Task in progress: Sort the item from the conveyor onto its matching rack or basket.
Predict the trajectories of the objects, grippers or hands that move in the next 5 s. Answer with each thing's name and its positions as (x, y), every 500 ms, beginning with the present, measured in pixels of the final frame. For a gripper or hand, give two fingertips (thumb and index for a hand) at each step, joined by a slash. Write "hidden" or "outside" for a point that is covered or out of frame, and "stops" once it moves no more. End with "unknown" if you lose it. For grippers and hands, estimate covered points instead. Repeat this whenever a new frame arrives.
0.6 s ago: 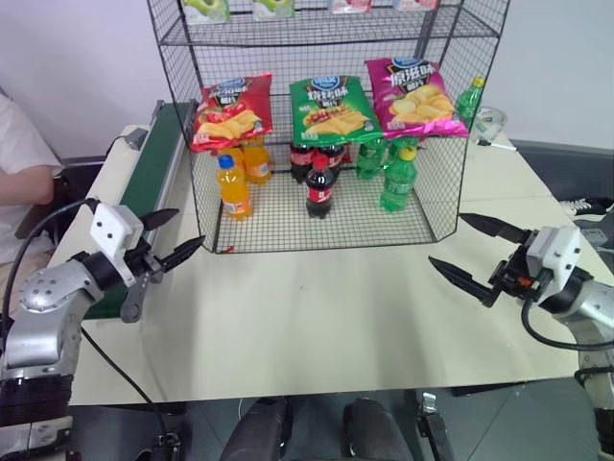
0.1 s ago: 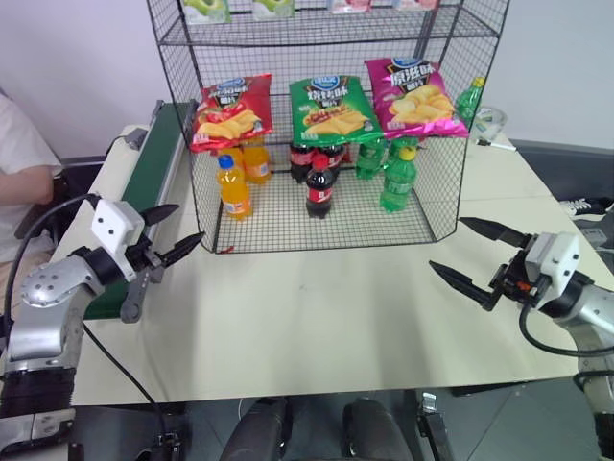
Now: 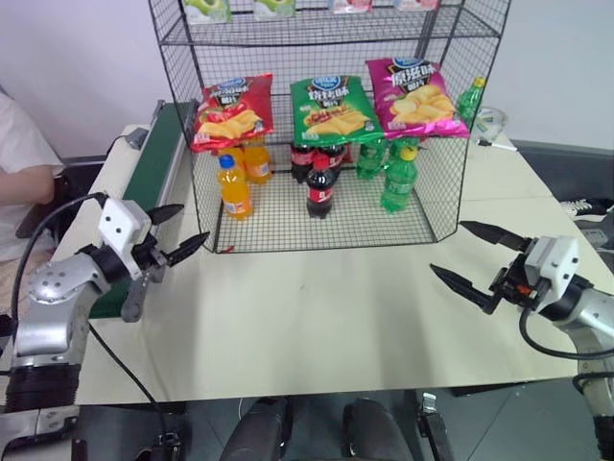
red chip bag: (233, 112) (233, 112) (233, 112) (191, 82) (146, 55) (142, 75) (149, 114) (150, 145) (140, 164) (146, 182) (131, 211)
left gripper: (184, 206)/(210, 231) (188, 201)/(214, 228) (191, 198)/(217, 224) (189, 201)/(215, 226) (186, 208)/(212, 232) (180, 215)/(206, 239) (173, 220)/(201, 244) (165, 231)/(194, 256) (147, 248)/(178, 275) (76, 290)/(103, 319) (65, 295)/(92, 320)
right gripper: (459, 223)/(429, 264) (460, 219)/(429, 259) (460, 214)/(429, 255) (458, 212)/(427, 253) (459, 214)/(428, 254) (454, 214)/(426, 255) (447, 214)/(421, 255) (437, 220)/(414, 261) (417, 244)/(401, 287) (382, 246)/(373, 293) (379, 255)/(373, 302)
human hand: outside outside outside (134, 62)/(156, 81) (112, 39)/(127, 56) (106, 89)/(115, 102) (68, 162)/(77, 172) (54, 204)/(67, 210) (44, 206)/(55, 208) (58, 197)/(69, 198) (53, 199)/(64, 201)

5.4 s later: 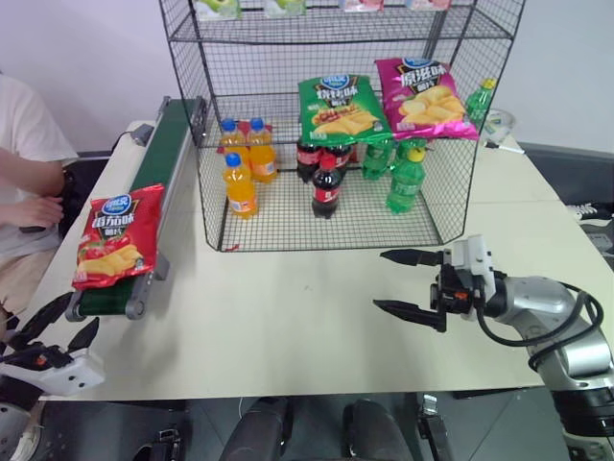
red chip bag: (119, 236) (106, 275) (100, 283) (130, 247) (160, 211) (203, 163) (223, 134) (243, 106) (238, 107) stops
left gripper: (74, 292)/(99, 317) (83, 291)/(108, 320) (90, 289)/(100, 303) (120, 248)/(129, 262) (151, 207)/(159, 221) (191, 156)/(198, 170) (213, 130)/(219, 142) (236, 104)/(241, 113) (231, 113)/(241, 128) (227, 120)/(243, 143) (223, 128)/(246, 158)
right gripper: (380, 255)/(372, 301) (380, 254)/(373, 301) (380, 263)/(375, 311) (386, 245)/(376, 290) (392, 228)/(377, 269) (402, 210)/(379, 249) (409, 201)/(381, 237) (416, 191)/(382, 225) stops

